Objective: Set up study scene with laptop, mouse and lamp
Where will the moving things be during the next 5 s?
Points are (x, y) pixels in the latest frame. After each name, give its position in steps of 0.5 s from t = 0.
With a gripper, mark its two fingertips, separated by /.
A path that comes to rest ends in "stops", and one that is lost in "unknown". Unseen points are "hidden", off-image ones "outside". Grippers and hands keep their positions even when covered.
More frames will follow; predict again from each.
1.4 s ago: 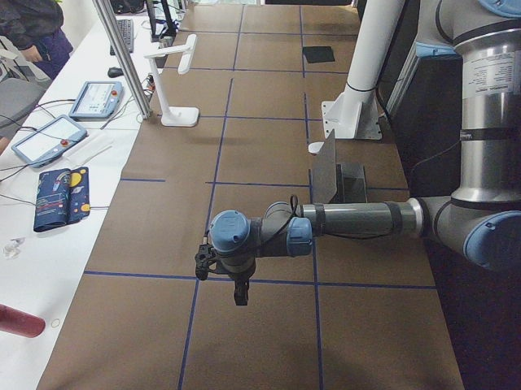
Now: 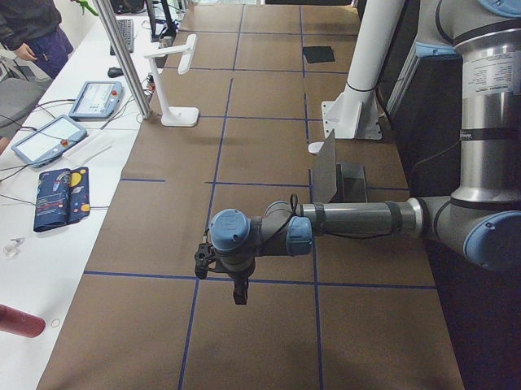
robot's left gripper: (244, 296)/(246, 266) (239, 284)/(242, 254) (255, 240)/(253, 212) (278, 192)/(269, 169) (303, 159)/(285, 142) (318, 147)/(296, 137) (329, 146)/(305, 141) (335, 147)/(310, 145) (340, 149)/(315, 147) (343, 150)/(318, 149) (349, 154)/(324, 154)

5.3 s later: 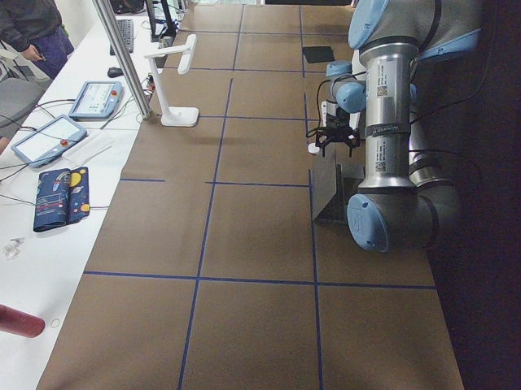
grey laptop: (336, 188) (336, 188) (331, 187) (312, 186) (294, 184) (275, 179) (257, 171) (251, 155) (249, 137) (247, 120) (246, 120)
robot's left gripper: (349, 156)/(325, 156) (343, 160)/(326, 160) (330, 159)/(327, 159) (316, 159)/(315, 159) (286, 149)/(285, 149) (251, 144)/(250, 144) (232, 128)/(231, 128) (227, 107)/(226, 106) (232, 91)/(231, 90) (230, 87)/(229, 87) (227, 87)/(224, 87)

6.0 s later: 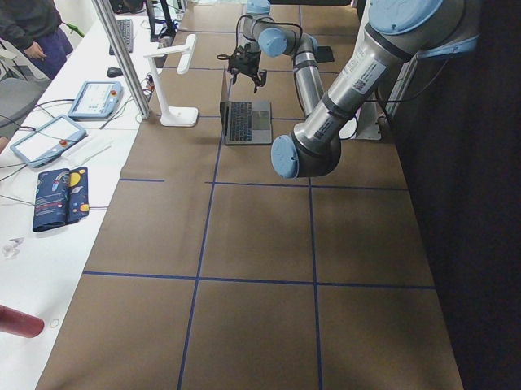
robot's left gripper: (254, 92)/(235, 84) (286, 107)/(271, 96) (302, 112)/(291, 99) (308, 115)/(298, 101) (309, 113)/(299, 99) (310, 111)/(300, 97) (310, 111)/(300, 96) stops
robot's right gripper: outside (264, 6)/(265, 2) (270, 27)/(273, 24) (289, 40)/(290, 35) (303, 47)/(304, 41) (308, 45)/(308, 38) (311, 52)/(311, 44) (314, 53)/(314, 45) stops

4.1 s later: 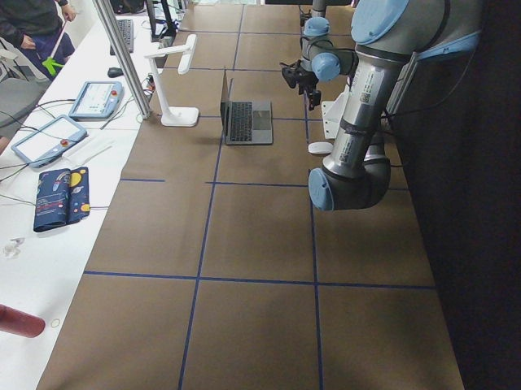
black mouse pad: hidden hidden hidden hidden hidden (297, 66) (283, 73) (269, 80) (257, 87) (251, 90) (251, 90)
robot's right gripper: (314, 50)/(315, 43) (314, 50)/(315, 46) (315, 50)/(315, 47) (313, 50)/(313, 50) (304, 56)/(304, 56) (294, 61)/(294, 61) (284, 64)/(284, 64) (268, 72)/(268, 72) (254, 79)/(254, 79) (249, 82)/(249, 82) (246, 76)/(248, 74)

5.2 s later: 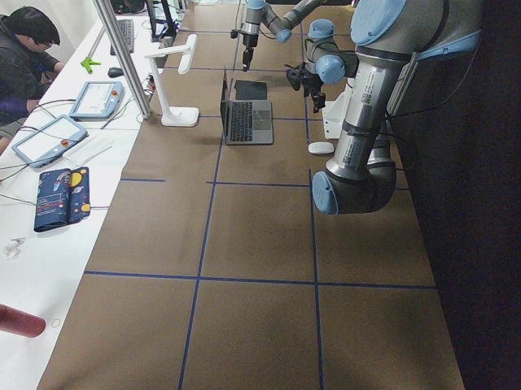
white mouse: (321, 148) (321, 148) (321, 148) (321, 148) (321, 148) (321, 148) (320, 147) (318, 144) (312, 131) (305, 117) (294, 106)
robot's left gripper: (316, 113)/(308, 99) (324, 126)/(319, 112) (321, 141)/(317, 126) (322, 149)/(318, 134) (324, 152)/(320, 138) (324, 153)/(320, 139) (323, 152)/(319, 139) (320, 150)/(317, 140) (315, 144)/(312, 134) (307, 123)/(305, 114) (293, 108)/(292, 99)
robot's right gripper: (244, 70)/(247, 68) (243, 59)/(246, 55) (247, 44)/(248, 37) (251, 27)/(251, 18) (253, 20)/(253, 11) (253, 20)/(254, 11) (253, 20)/(254, 11) (253, 20)/(254, 11) (254, 19)/(254, 10) (260, 17)/(260, 8) (266, 8)/outside

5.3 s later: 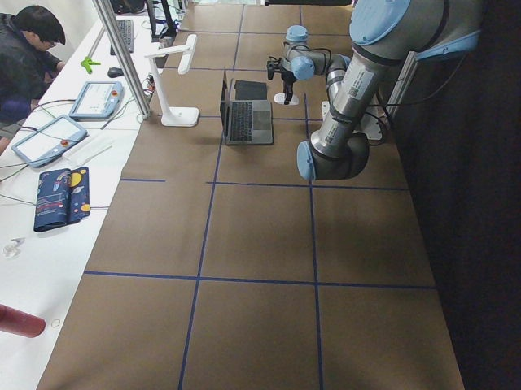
white mouse: (287, 98) (269, 87) (255, 81) (252, 85) (249, 88) stops
robot's left gripper: (279, 101)/(279, 92) (261, 87)/(261, 79) (254, 85)/(254, 77) (251, 89)/(251, 81) (249, 91)/(249, 79) (250, 88)/(249, 74) (261, 92)/(260, 78) (271, 102)/(270, 87) (272, 116)/(273, 100) (263, 142)/(265, 124) (245, 185)/(249, 164)

